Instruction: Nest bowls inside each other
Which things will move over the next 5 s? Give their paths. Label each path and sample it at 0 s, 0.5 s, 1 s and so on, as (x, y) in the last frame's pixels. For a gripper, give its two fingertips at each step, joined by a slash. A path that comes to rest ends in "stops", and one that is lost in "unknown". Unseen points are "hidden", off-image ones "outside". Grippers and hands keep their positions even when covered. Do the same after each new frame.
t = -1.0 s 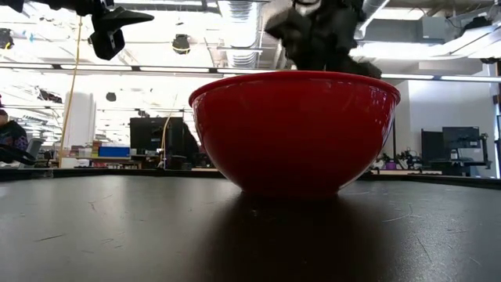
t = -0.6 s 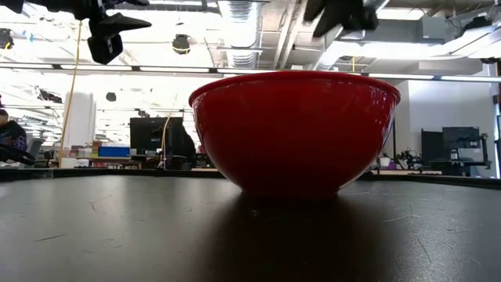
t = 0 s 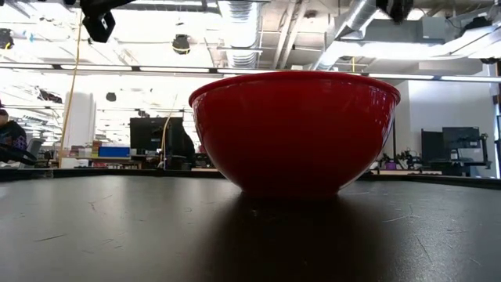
robot's left gripper: outside (135, 43)/(130, 29) (132, 66)/(129, 53) (132, 81)/(130, 70) (130, 92)/(129, 81) stops
robot's right gripper: outside (387, 29)/(380, 45) (405, 59)/(396, 72) (411, 75)/(400, 86) stops

